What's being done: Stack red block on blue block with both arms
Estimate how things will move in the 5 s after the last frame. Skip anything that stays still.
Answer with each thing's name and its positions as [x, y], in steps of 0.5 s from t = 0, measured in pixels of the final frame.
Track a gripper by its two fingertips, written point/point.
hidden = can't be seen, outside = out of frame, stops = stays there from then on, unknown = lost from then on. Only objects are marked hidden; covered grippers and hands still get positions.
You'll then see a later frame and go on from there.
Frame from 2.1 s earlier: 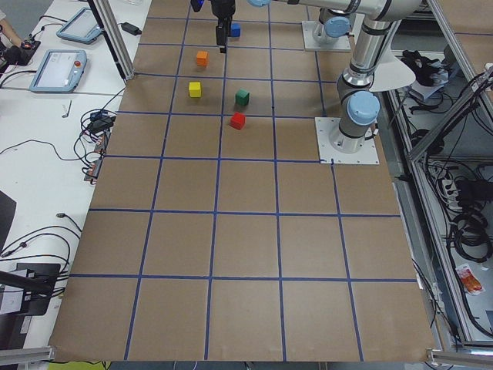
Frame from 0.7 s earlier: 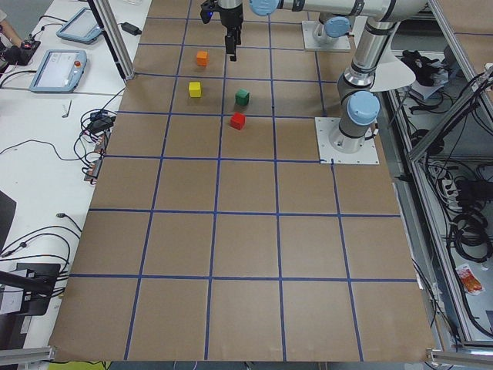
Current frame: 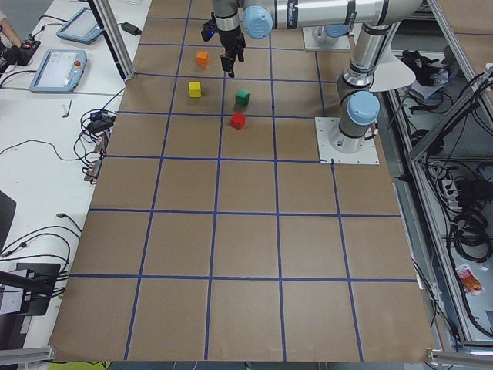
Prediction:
red block: [238, 121] [238, 121] [238, 121] [238, 121] [238, 121] [236, 119] [227, 94] [223, 74] [225, 68] [224, 73] [224, 76]
robot's left gripper: [233, 77]/[242, 63] [229, 100]/[239, 87] [234, 119]/[241, 106] [236, 124]/[242, 110] [236, 126]/[242, 113] [234, 122]/[238, 114] [225, 103]/[228, 95] [222, 72]/[223, 64] [226, 72]/[227, 65] [226, 78]/[227, 69] [220, 73]/[222, 61]

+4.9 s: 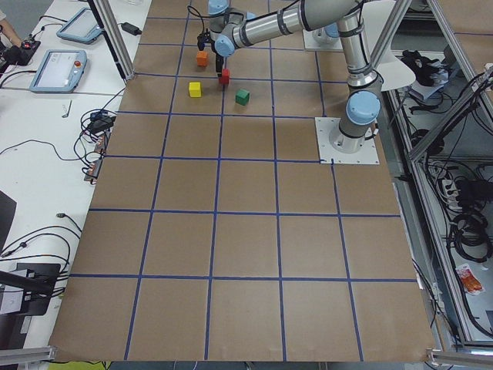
red block: [224, 76] [224, 76] [224, 76] [224, 76] [224, 76] [224, 76] [224, 76] [224, 76] [224, 76] [224, 76] [222, 60]
robot's left gripper: [222, 76]/[224, 64] [217, 67]/[220, 54] [226, 60]/[233, 46] stops
robot's right gripper: outside outside outside [230, 24]/[233, 14] [226, 48]/[228, 37] [227, 64]/[228, 53] [227, 73]/[229, 63] [229, 79]/[231, 68] [230, 82]/[232, 72] [230, 81]/[231, 75] [229, 74]/[230, 68]

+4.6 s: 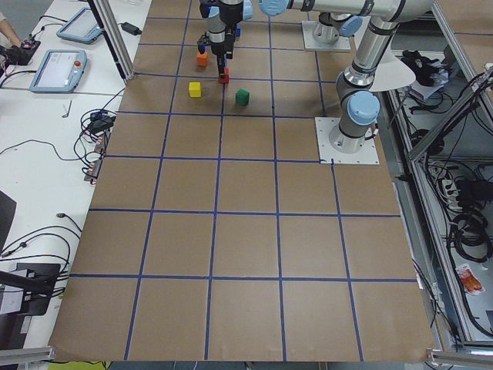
red block: [224, 76] [222, 57] [220, 38] hidden hidden hidden hidden hidden [235, 22] stops
robot's right gripper: [230, 80]/[231, 74] [228, 72]/[229, 66] [228, 43]/[228, 37] [233, 22]/[233, 17] [239, 18]/[238, 13] [242, 21]/[240, 17] [244, 24]/[242, 19] stops

